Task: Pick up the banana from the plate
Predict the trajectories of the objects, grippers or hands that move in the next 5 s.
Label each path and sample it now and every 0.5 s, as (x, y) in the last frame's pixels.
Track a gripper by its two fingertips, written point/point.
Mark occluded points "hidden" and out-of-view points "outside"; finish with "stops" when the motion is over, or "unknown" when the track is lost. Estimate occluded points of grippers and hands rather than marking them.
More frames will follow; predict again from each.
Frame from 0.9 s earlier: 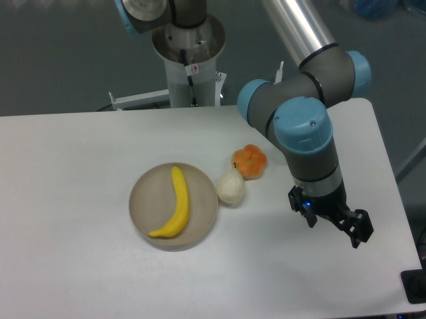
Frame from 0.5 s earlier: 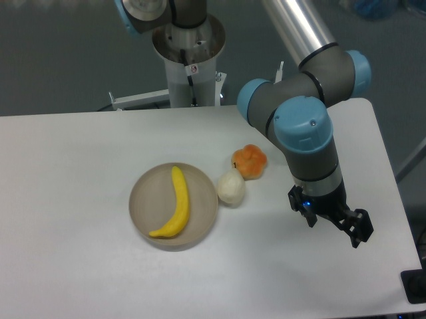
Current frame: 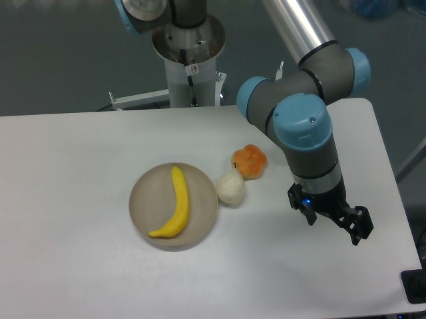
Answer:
yellow banana: (178, 207) (178, 207) (178, 207) (178, 207) (178, 207) (178, 207) (178, 207) (178, 207) (177, 206) (182, 205) (231, 201)
gripper: (355, 241)/(314, 222) (355, 236)/(312, 222) (331, 211)/(288, 199) (263, 195)/(223, 186) (223, 194)/(187, 189) (197, 201)/(162, 196) (195, 203)/(161, 198) (194, 205)/(164, 200) (186, 205)/(173, 203) (188, 205)/(176, 203) (218, 207)/(205, 205)

